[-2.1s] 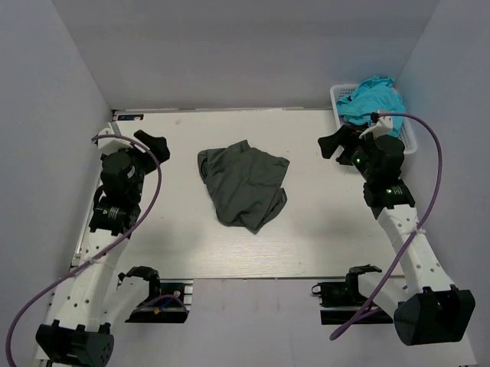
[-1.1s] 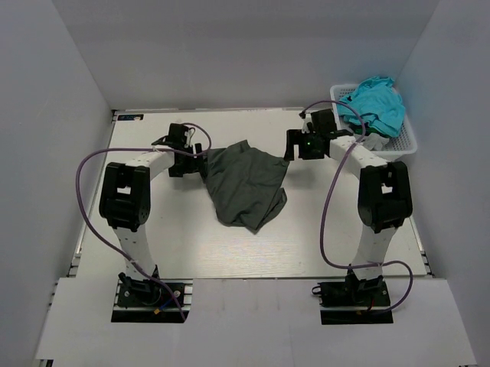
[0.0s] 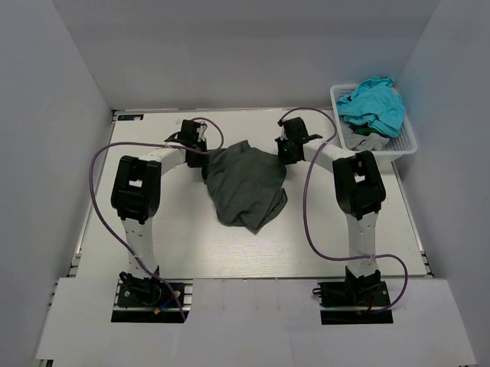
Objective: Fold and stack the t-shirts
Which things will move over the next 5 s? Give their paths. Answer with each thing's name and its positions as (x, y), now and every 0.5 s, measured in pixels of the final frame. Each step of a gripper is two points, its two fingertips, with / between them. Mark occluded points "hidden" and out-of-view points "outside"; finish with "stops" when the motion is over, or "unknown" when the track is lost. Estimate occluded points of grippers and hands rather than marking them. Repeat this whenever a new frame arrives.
dark grey t-shirt: (244, 184) (239, 176) (229, 163) (245, 165) (237, 178) (228, 168) (228, 168) (228, 175) (226, 189) stops
robot's left gripper: (205, 165)/(205, 165) (182, 136)/(182, 136) (128, 142)/(128, 142) (114, 155)/(114, 155) (160, 157)/(160, 157) (157, 141)/(176, 129) (198, 169)/(217, 159) (197, 190)/(218, 180) (179, 169)/(201, 161) (207, 218)/(231, 214) (198, 244)/(224, 244)
robot's right gripper: (281, 162)/(281, 162) (298, 128)/(298, 128) (357, 96)/(357, 96) (404, 82)/(404, 82) (327, 111)/(327, 111) (300, 121)/(321, 120) (281, 140)/(301, 138) (262, 183)/(280, 179) (265, 211)/(285, 204) (320, 180)/(344, 187) (327, 190)/(349, 198)

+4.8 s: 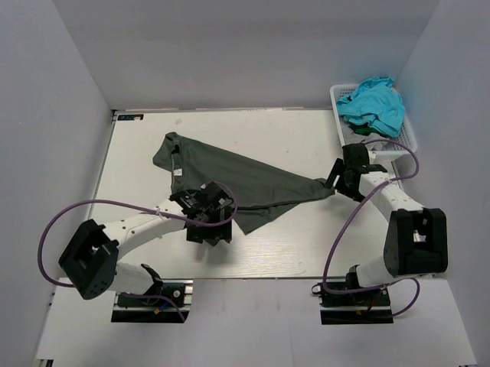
dark grey t-shirt: (228, 188) (228, 188) (230, 185) (233, 181) (241, 163) (206, 180) (227, 209) (247, 209) (243, 171) (240, 164) (240, 164)
robot's left gripper: (202, 241)/(229, 241) (206, 245)/(221, 245) (207, 232)/(207, 232) (194, 188)/(194, 188) (147, 140)/(147, 140) (73, 117)/(73, 117) (108, 111)/(108, 111) (193, 125)/(193, 125) (175, 108)/(196, 106) (171, 131)/(196, 125) (179, 220)/(201, 210)
robot's right gripper: (331, 188)/(354, 198) (325, 189)/(347, 197) (326, 191)/(333, 194) (325, 182)/(325, 182) (344, 129)/(344, 129) (388, 119)/(388, 119) (378, 134)/(378, 134) (323, 148)/(323, 148) (299, 108)/(318, 112) (291, 142)/(312, 143) (311, 186)/(332, 194)

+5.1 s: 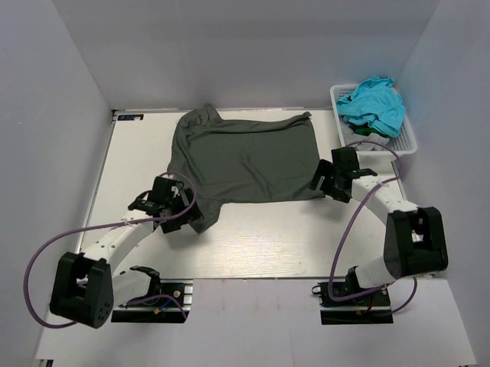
dark grey t-shirt: (240, 164) (240, 164) (240, 169) (244, 188) (244, 182) (243, 175) (243, 170) stops
robot's left gripper: (181, 227)/(203, 217) (194, 231)/(205, 227) (191, 233)/(191, 233) (186, 255)/(186, 255) (190, 207)/(190, 207) (189, 183)/(189, 183) (178, 162)/(200, 159) (168, 176)/(193, 169) (163, 231)/(186, 218) (160, 218)/(176, 209) (173, 207)/(173, 207)
robot's right gripper: (313, 188)/(334, 196) (315, 192)/(331, 199) (318, 197)/(318, 197) (328, 222)/(328, 222) (322, 199)/(322, 199) (320, 171)/(320, 171) (312, 160)/(321, 163) (307, 165)/(329, 170) (315, 186)/(336, 193) (315, 186)/(332, 193) (322, 189)/(322, 189)

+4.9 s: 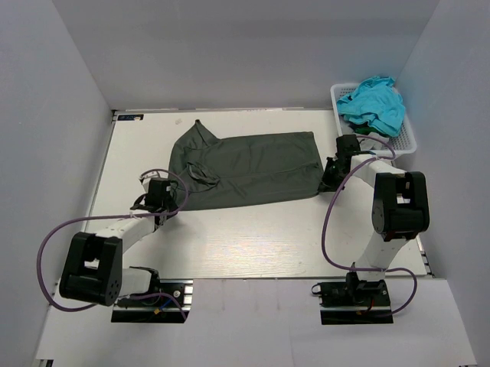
dark grey t-shirt: (243, 170) (246, 158) (245, 184) stops
robot's left gripper: (172, 209)/(173, 209) (164, 181)/(164, 181) (151, 239)/(171, 224) (167, 204)/(190, 191) (196, 200)/(216, 192) (206, 196)/(209, 195) (212, 188)/(218, 187) (214, 185)/(224, 185) (214, 179)/(223, 179) (206, 176)/(215, 176) (207, 181)/(213, 180)
robot's right gripper: (320, 188)/(323, 189) (325, 180)/(325, 180) (323, 196)/(334, 201) (317, 175)/(339, 182) (302, 183)/(321, 189) stops

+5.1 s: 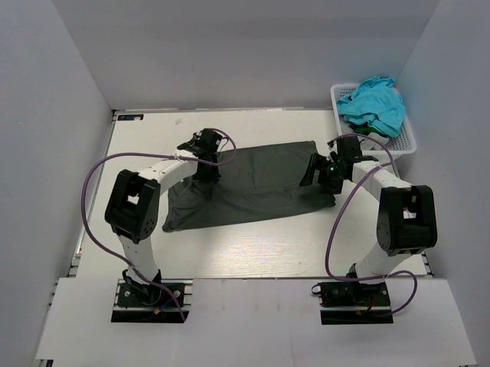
dark grey t-shirt: (245, 187) (245, 187) (245, 185) (245, 185) (245, 185) (245, 188) (244, 198) stops
robot's left gripper: (209, 182)/(214, 181) (214, 186)/(214, 186) (220, 179)/(221, 179) (208, 178)/(231, 178) (192, 183)/(216, 176) (177, 219)/(199, 206) (172, 234)/(192, 217) (182, 160)/(205, 148) (185, 150)/(204, 142) (195, 150)/(204, 147) (194, 150)/(197, 149)
robot's right gripper: (301, 184)/(320, 190) (300, 184)/(319, 190) (301, 184)/(319, 190) (301, 184)/(319, 190) (300, 173)/(318, 179) (298, 184)/(316, 191) (301, 199)/(320, 205) (302, 150)/(324, 152) (301, 141)/(323, 144) stops

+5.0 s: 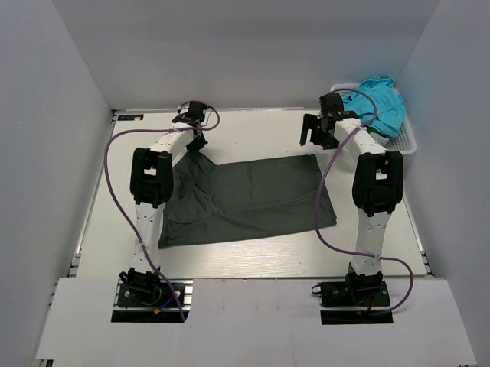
dark grey t-shirt: (243, 200) (243, 200) (243, 200) (243, 200) (244, 201) (245, 205) (249, 212) (250, 214) (250, 214) (249, 211) (245, 199)
robot's left gripper: (194, 149)/(196, 149) (193, 151)/(193, 151) (192, 152)/(192, 152) (192, 149)/(192, 149) (189, 148)/(189, 148) (184, 178)/(184, 178) (180, 209)/(180, 209) (180, 228)/(183, 226) (169, 218)/(191, 202) (179, 218)/(200, 204) (214, 136)/(231, 124)
robot's right gripper: (303, 143)/(324, 147) (302, 141)/(323, 144) (302, 150)/(322, 153) (311, 152)/(311, 152) (312, 157)/(312, 157) (315, 162)/(315, 162) (318, 165)/(318, 165) (319, 179)/(320, 179) (308, 169)/(329, 174) (289, 185)/(308, 189) (267, 243)/(285, 236)

